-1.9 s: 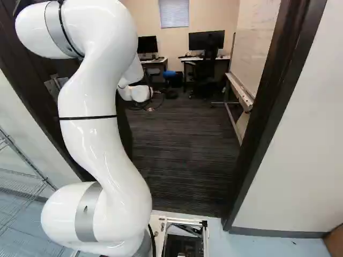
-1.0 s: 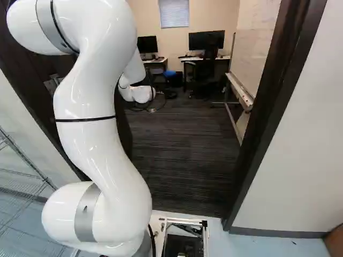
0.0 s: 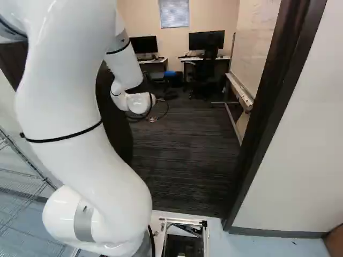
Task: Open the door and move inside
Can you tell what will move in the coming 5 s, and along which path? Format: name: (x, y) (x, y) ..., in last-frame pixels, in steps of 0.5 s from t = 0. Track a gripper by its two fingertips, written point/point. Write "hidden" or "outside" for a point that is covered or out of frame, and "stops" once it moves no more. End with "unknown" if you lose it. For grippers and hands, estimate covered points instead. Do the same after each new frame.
black two-finger gripper: (174, 96)/(135, 92) (173, 105)/(131, 101) (173, 112)/(127, 108) (173, 119)/(124, 114) (173, 121)/(123, 116) stops

